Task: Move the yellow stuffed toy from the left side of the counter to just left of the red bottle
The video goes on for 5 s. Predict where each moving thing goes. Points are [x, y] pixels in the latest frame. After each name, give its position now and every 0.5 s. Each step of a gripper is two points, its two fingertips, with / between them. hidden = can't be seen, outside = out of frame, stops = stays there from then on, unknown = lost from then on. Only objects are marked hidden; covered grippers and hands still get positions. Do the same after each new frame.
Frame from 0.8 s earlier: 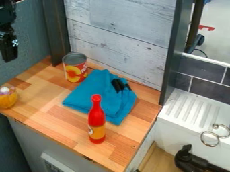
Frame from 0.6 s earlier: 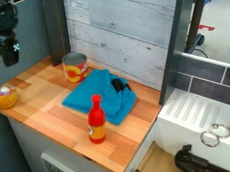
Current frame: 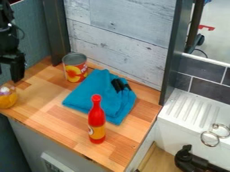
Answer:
yellow stuffed toy: [4, 97] [4, 97] [4, 97] [5, 97] [3, 96] [9, 79] [29, 73] [55, 96] [66, 117] [56, 116] [55, 116]
black robot gripper: [17, 81]/[0, 74] [8, 86]/[0, 80] [6, 94]/[0, 90] [10, 104]/[0, 99] [7, 107]/[0, 103] [8, 93]/[1, 92] [24, 89]/[13, 89] [49, 112]/[38, 111] [59, 132]/[49, 131] [53, 124]/[39, 124] [54, 105]/[40, 102]

